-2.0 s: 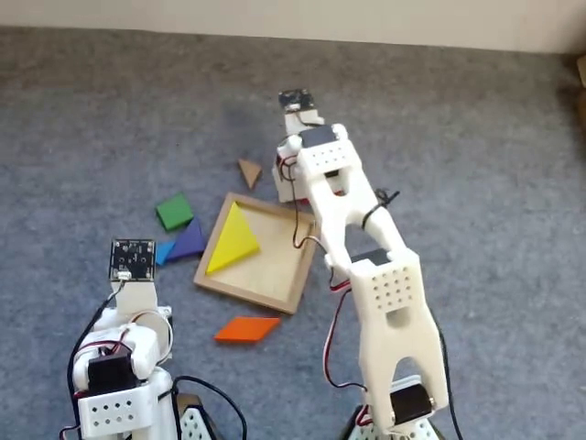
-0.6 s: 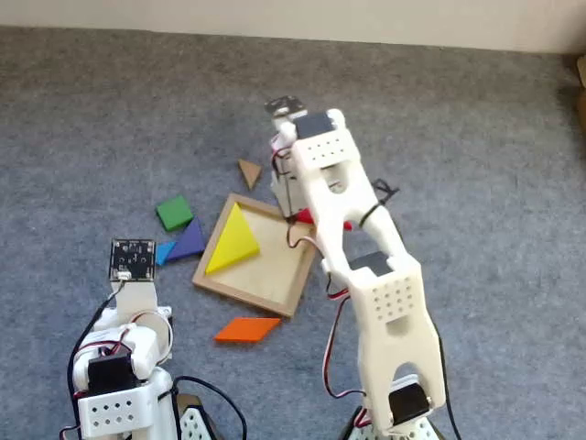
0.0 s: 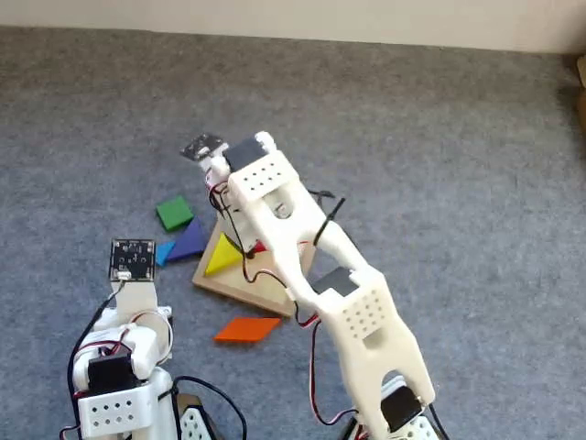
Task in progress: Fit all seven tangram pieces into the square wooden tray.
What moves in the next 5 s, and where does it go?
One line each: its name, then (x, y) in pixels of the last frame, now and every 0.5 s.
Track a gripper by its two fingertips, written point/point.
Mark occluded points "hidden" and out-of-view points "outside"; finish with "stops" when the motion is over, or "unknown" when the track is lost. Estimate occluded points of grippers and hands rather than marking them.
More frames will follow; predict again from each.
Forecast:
red triangle: (277, 234) (281, 246) (279, 245) (281, 247) (278, 247) (274, 238) (270, 230) stops
right gripper: (250, 256)/(272, 233) (260, 268)/(279, 243) (260, 268)/(279, 243) (254, 251)/(275, 230) (266, 260)/(287, 239) (271, 259)/(292, 239) (277, 258)/(297, 239) (277, 257)/(297, 238) (283, 255)/(303, 236) (296, 238)/(316, 224) (312, 223)/(333, 212)

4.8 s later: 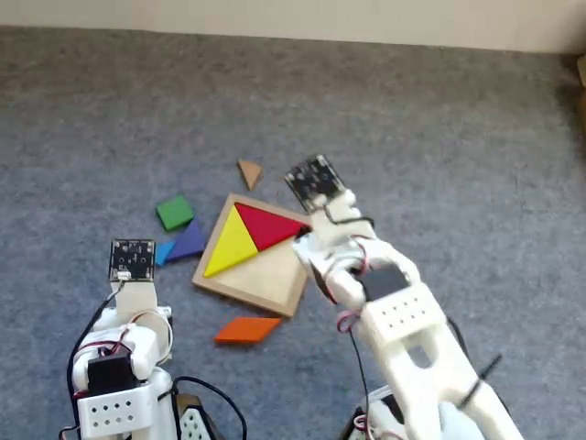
left gripper: (128, 298)/(146, 298) (128, 298)/(146, 298) (119, 282)/(141, 284) (107, 263)/(134, 266) (98, 240)/(129, 244) (109, 226)/(143, 235) (134, 206)/(165, 223) (149, 203)/(176, 225) (158, 203)/(182, 231) stops
right gripper: (303, 228)/(324, 216) (324, 215)/(346, 205) (341, 214)/(361, 206) (356, 215)/(374, 210) (373, 222)/(391, 219) (388, 256)/(405, 255) (388, 281)/(405, 281) (387, 285)/(404, 285) (388, 285)/(405, 285) (394, 286)/(411, 286) (400, 286)/(417, 287)

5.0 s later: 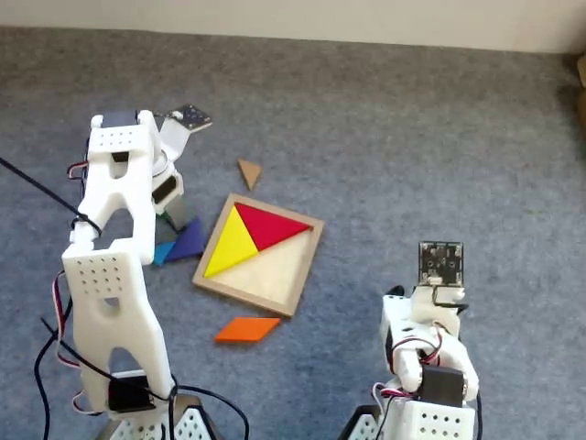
green square: (170, 213) hidden hidden hidden (277, 250) (278, 253) (279, 258) stops
left gripper: (160, 201)/(180, 228) (180, 190)/(198, 215) (199, 180)/(215, 201) (239, 203)/(255, 223) (263, 228)/(286, 253) (255, 217)/(283, 242) (238, 191)/(267, 212) (222, 165)/(252, 182) (222, 167)/(255, 175) (224, 167)/(254, 170) (227, 166)/(251, 168)

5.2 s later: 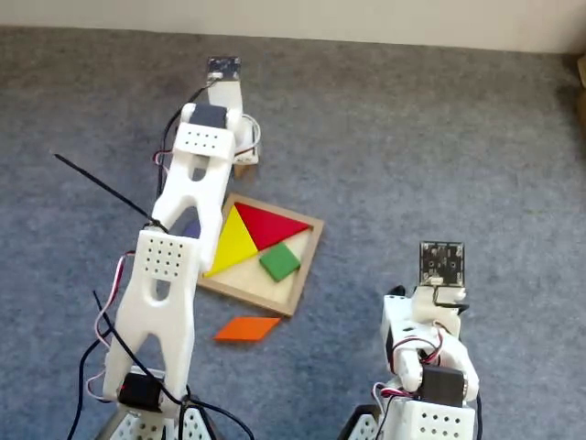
small tan triangle: (240, 165) hidden hidden hidden hidden hidden hidden hidden hidden (305, 258) (305, 258)
left gripper: (229, 165)/(249, 168) (227, 164)/(244, 170) (225, 164)/(240, 173) (227, 164)/(240, 175) (238, 165)/(251, 177) (247, 175)/(257, 190) (264, 201)/(270, 220) (281, 227)/(279, 246) (296, 242)/(291, 261) (300, 240)/(299, 273) (286, 225)/(300, 253)

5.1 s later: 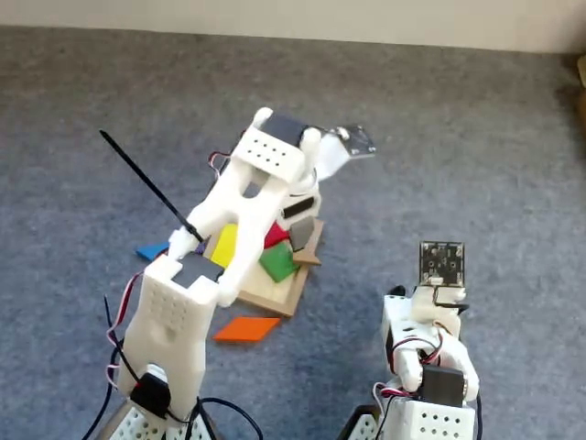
small tan triangle: (305, 258) (302, 254) (299, 250) (300, 240) stops
small light blue triangle: (157, 252) (157, 252) (157, 252) (157, 252) (157, 252) (157, 252) (157, 252) (157, 252) (147, 247) (143, 246) (140, 246)
purple triangle: (189, 242) (189, 242) (189, 242) (189, 242) (189, 242) (189, 242) (189, 242) (189, 242) (182, 230) (184, 221) (185, 219)
left gripper: (283, 222)/(300, 249) (279, 228)/(299, 255) (276, 235)/(298, 261) (277, 218)/(297, 240) (273, 216)/(294, 239) (223, 183)/(245, 205) (165, 210)/(189, 233) (139, 228)/(164, 251) (136, 237)/(161, 259) (136, 233)/(160, 253) (131, 230)/(155, 245)

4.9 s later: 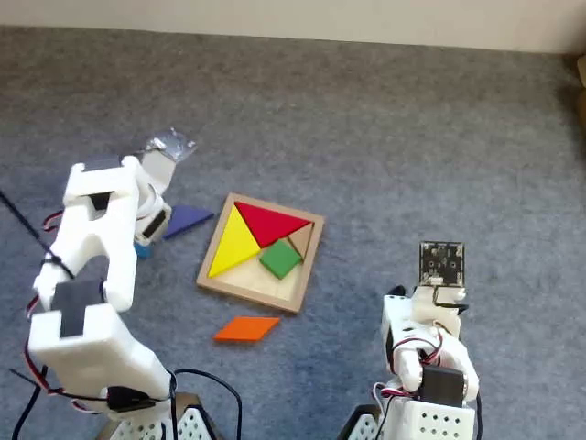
small light blue triangle: (140, 246) (138, 248) (143, 240) (138, 242) (118, 252) (98, 262) (78, 265) (65, 261) stops
left gripper: (133, 229)/(156, 245) (125, 232)/(151, 247) (111, 242)/(155, 258) (108, 249)/(153, 263) (115, 240)/(150, 256) (121, 232)/(147, 249) (117, 217)/(139, 234) (81, 219)/(118, 232) (44, 247)/(99, 252) (46, 251)/(94, 253) (47, 255)/(90, 254)

